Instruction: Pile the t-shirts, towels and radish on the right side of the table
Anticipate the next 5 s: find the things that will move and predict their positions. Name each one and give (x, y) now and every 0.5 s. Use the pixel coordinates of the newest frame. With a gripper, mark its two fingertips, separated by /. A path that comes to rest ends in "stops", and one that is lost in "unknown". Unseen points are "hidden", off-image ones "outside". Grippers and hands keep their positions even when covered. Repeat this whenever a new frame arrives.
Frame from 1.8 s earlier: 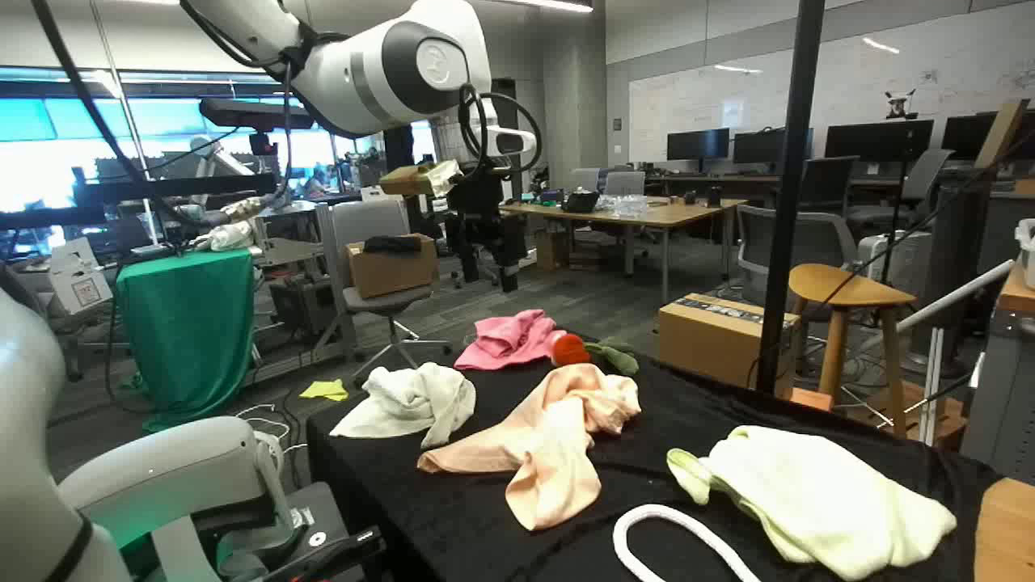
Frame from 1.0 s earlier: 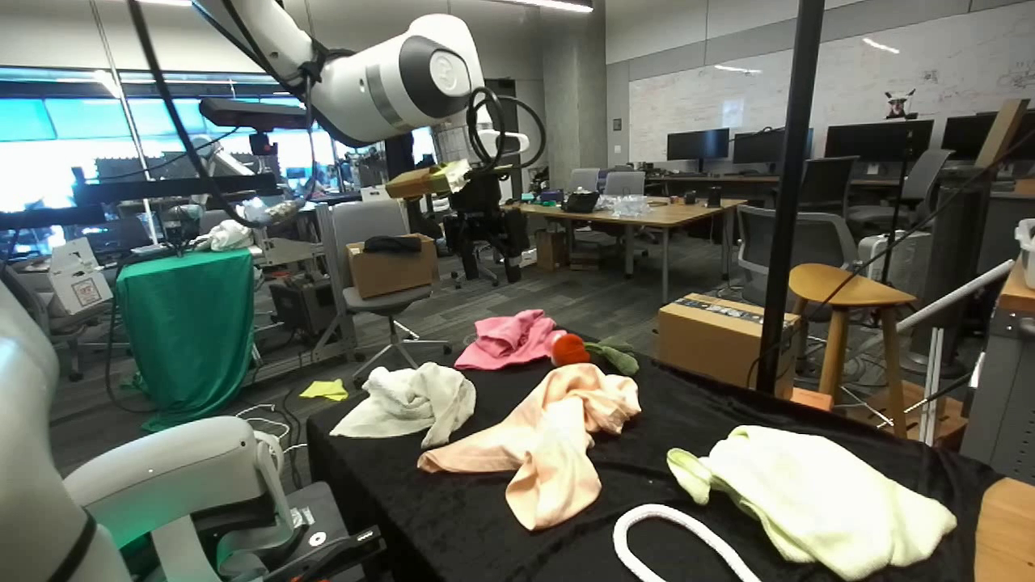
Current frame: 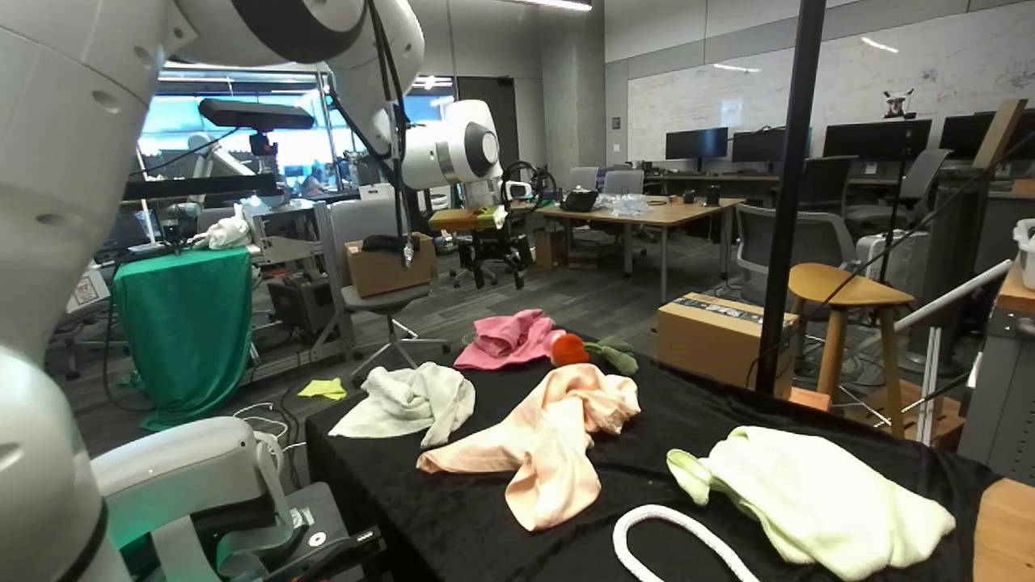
pink cloth: (511, 341) (511, 341) (511, 341) (511, 341) (511, 341) (511, 341) (511, 341) (512, 338) (518, 329) (567, 308) (623, 302)
gripper: (520, 286)/(484, 286) (523, 298)/(488, 297) (519, 310)/(485, 304) (529, 324)/(495, 315) (529, 330)/(495, 319) (513, 329)/(481, 315) (507, 331)/(486, 322) (500, 325)/(498, 324) (521, 290)/(518, 290) (556, 251)/(554, 251) (614, 210)/(611, 210)

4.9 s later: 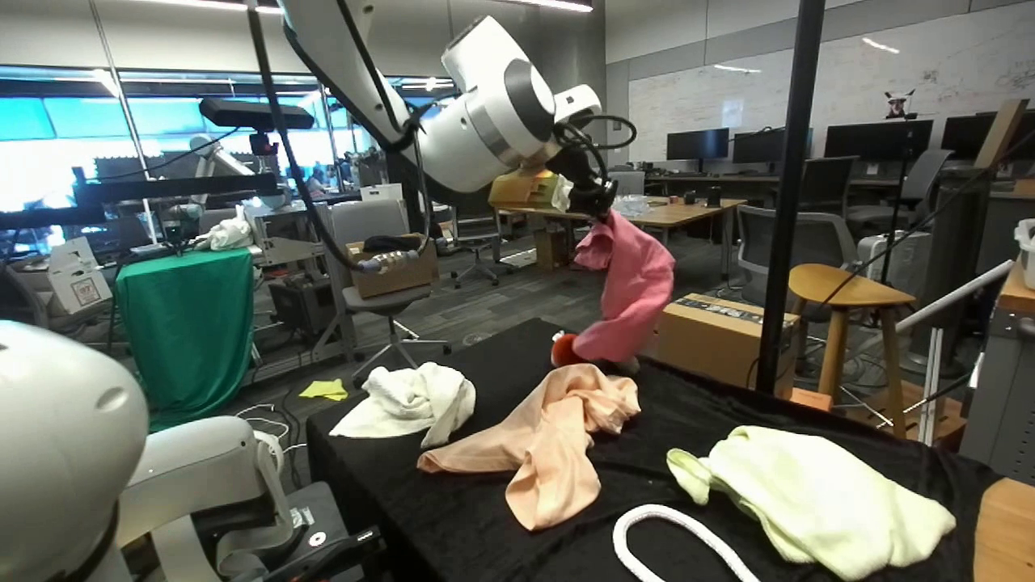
pink cloth: (627, 293) (611, 326) (594, 360) (602, 389) (644, 422) (674, 483) (674, 544) stops
gripper: (607, 222)/(604, 222) (579, 213)/(577, 213) (557, 257)/(555, 256) (598, 295)/(596, 294) (657, 325)/(657, 323) (682, 329)/(681, 326) (677, 330)/(670, 310) (591, 319)/(575, 302) (558, 339)/(529, 327) (581, 376)/(543, 360) (588, 401)/(546, 383)

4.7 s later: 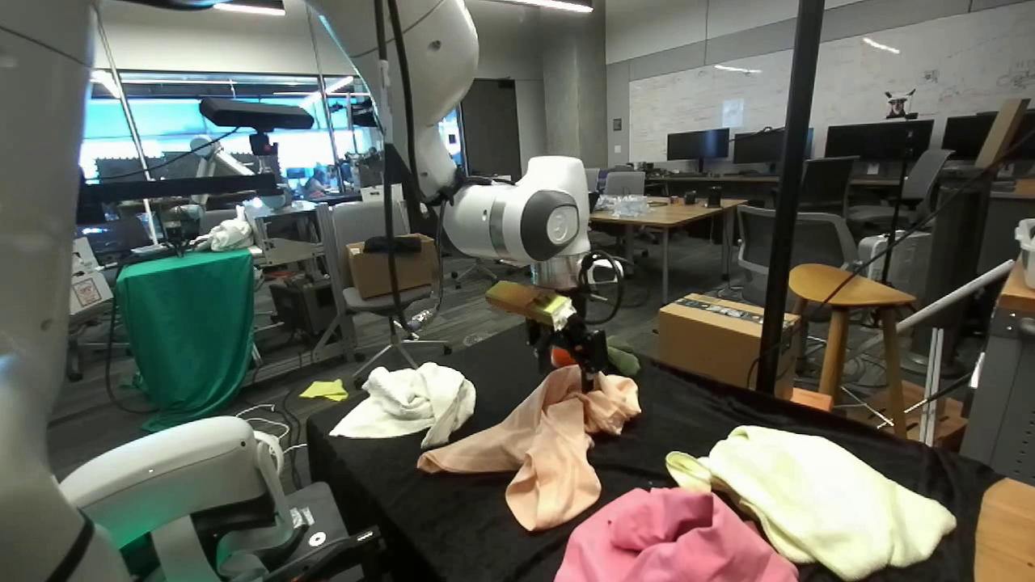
peach cloth: (547, 441) (547, 443) (547, 445) (549, 439) (561, 404) (606, 390) (673, 403) (725, 454) (749, 502) stops
gripper: (587, 389)/(547, 372) (591, 411)/(548, 392) (598, 418)/(563, 403) (581, 408)/(571, 404) (568, 355)/(563, 353) (606, 325)/(602, 323) (671, 347)/(668, 344) (724, 380)/(723, 375) (709, 410)/(713, 379) (618, 361)/(615, 330) (520, 353)/(506, 333)

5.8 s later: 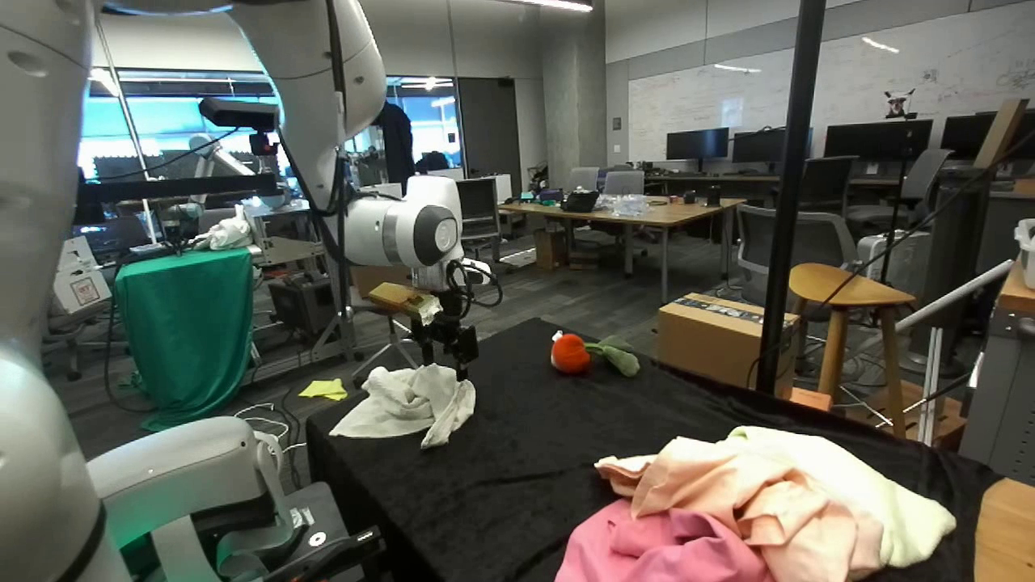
gripper: (462, 377)/(430, 363) (449, 377)/(411, 361) (459, 387)/(418, 370) (454, 384)/(413, 367) (448, 385)/(408, 369) (444, 389)/(416, 377) (436, 378)/(431, 376) (444, 361)/(441, 359) (478, 348)/(475, 346) (472, 365)/(451, 353) (465, 379)/(424, 361)

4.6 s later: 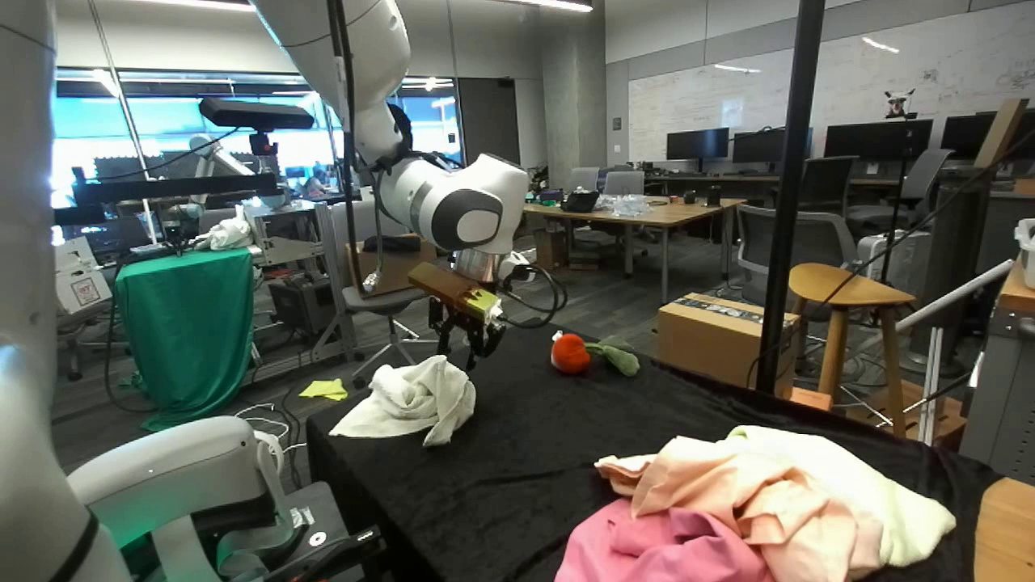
white towel: (412, 401) (412, 401) (412, 401) (412, 402) (414, 403) (430, 399) (475, 389) (539, 385) (604, 381) (654, 389) (675, 420)
gripper: (470, 367)/(444, 354) (465, 382)/(423, 365) (472, 390)/(428, 380) (466, 389)/(427, 381) (456, 391)/(443, 388) (471, 381)/(467, 381) (505, 346)/(502, 345) (557, 330)/(555, 330) (621, 333)/(619, 331) (682, 328)/(682, 326) (717, 337)/(717, 333)

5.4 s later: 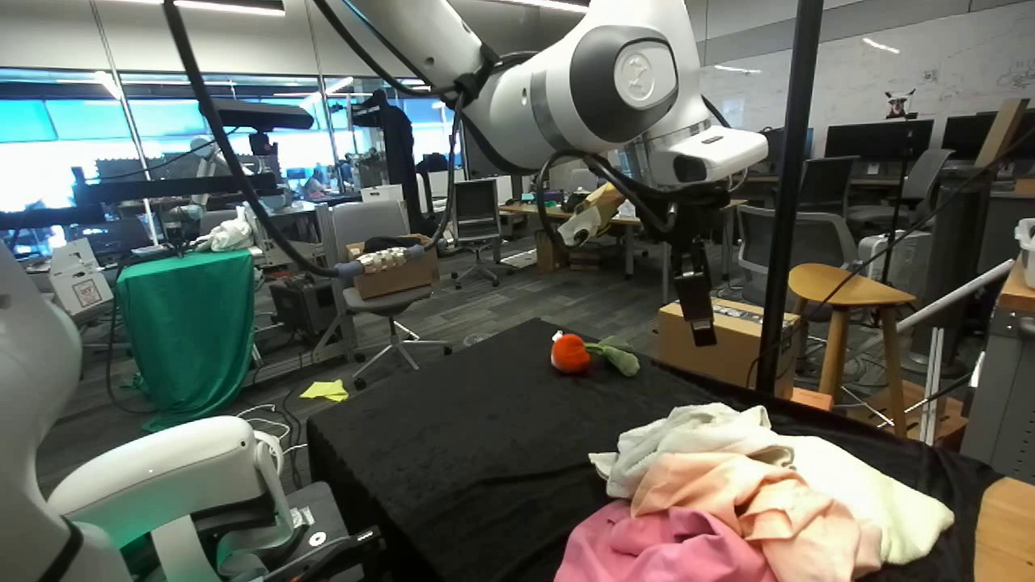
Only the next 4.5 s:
gripper: (710, 343)/(707, 323) (652, 328)/(635, 302) (573, 296)/(545, 284) (568, 288)/(531, 281) (573, 312)/(537, 305) (579, 335)/(545, 327) (590, 349)/(555, 342) (598, 355)/(562, 347) (591, 358)/(570, 354) (578, 354)/(572, 352)

